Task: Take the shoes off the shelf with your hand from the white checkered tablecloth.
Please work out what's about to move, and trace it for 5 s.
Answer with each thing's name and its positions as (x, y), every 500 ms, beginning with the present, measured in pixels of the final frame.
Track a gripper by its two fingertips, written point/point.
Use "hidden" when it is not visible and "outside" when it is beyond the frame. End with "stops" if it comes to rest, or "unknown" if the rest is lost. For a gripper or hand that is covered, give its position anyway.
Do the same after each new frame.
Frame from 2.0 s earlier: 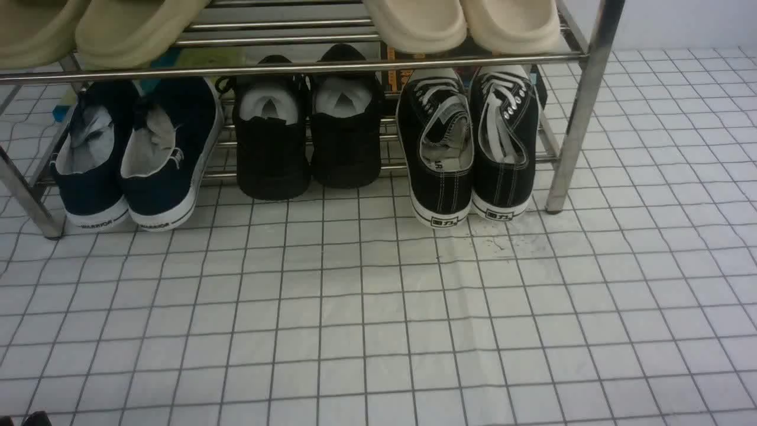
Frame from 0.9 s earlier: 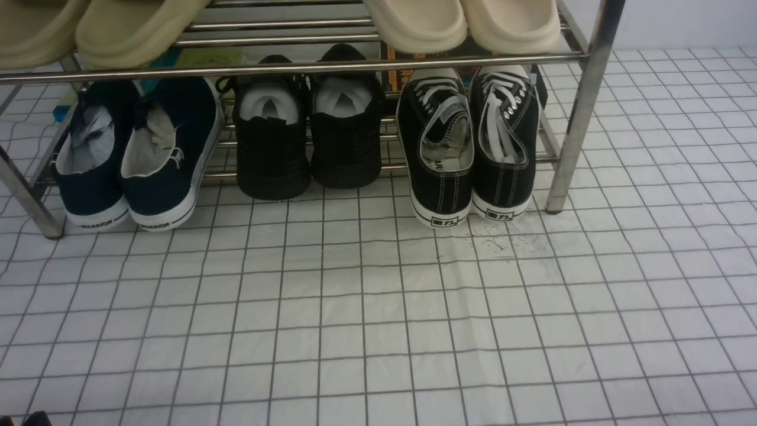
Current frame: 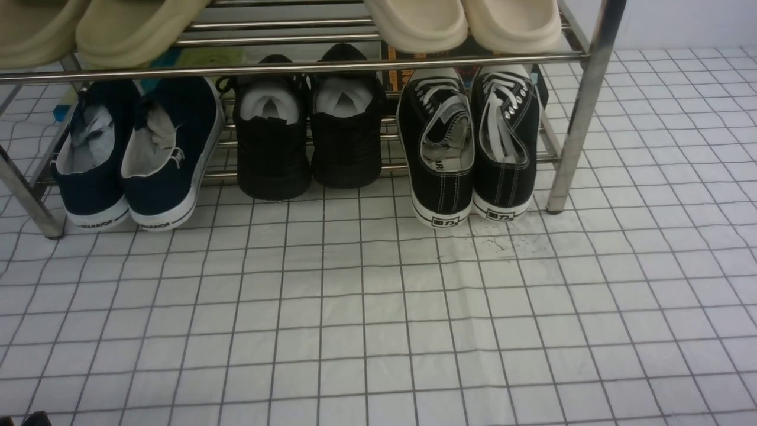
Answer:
black canvas sneaker with tongue label: (436, 146) (436, 146) (436, 146) (436, 146) (438, 150) (441, 156) (457, 191) (465, 270) (452, 306) (431, 272) (420, 286)
robot's right gripper: outside (755, 327)/(756, 327) (535, 235)/(536, 234) (445, 171)/(460, 165) (410, 179)/(441, 165) (424, 181)/(425, 181) (443, 199)/(445, 198) (457, 274)/(460, 272) (426, 342)/(430, 340) (414, 320)/(418, 317) (394, 334)/(399, 331)

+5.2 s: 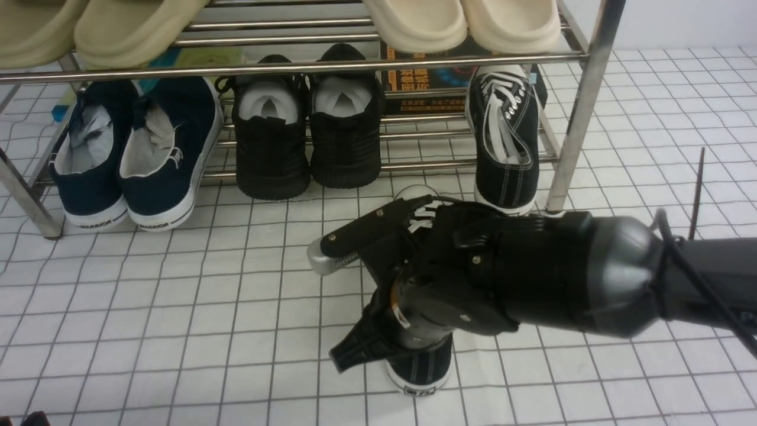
black canvas sneaker with tucked white laces: (505, 141) (505, 141) (505, 141) (506, 145) (519, 150) (553, 188) (566, 270) (507, 272) (504, 275) (528, 262) (529, 270)
robot's right gripper: (381, 337)/(396, 328) (390, 252)/(430, 226) (473, 127)/(514, 114) (457, 179)/(491, 166) (499, 177)/(501, 176) (570, 202)/(572, 201) (545, 311)/(547, 310) (488, 305)/(491, 305) (486, 310)/(490, 310) (517, 286)/(522, 286) (538, 271)/(543, 272)

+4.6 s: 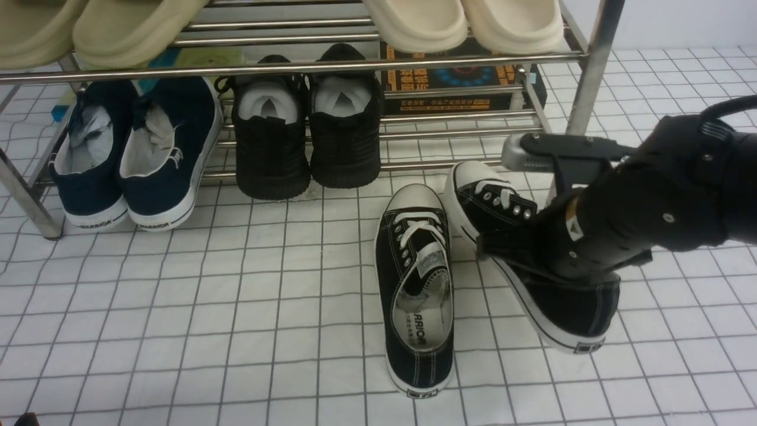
black canvas sneaker with tucked white laces: (533, 259) (528, 272) (522, 286) (519, 291) stops
robot's right gripper: (525, 271)/(529, 271) (547, 278)/(553, 278) (514, 254)/(520, 255) (496, 264)/(509, 264) (642, 238)/(678, 233) outside (710, 270)/(710, 270) (706, 274)/(707, 273) outside outside outside

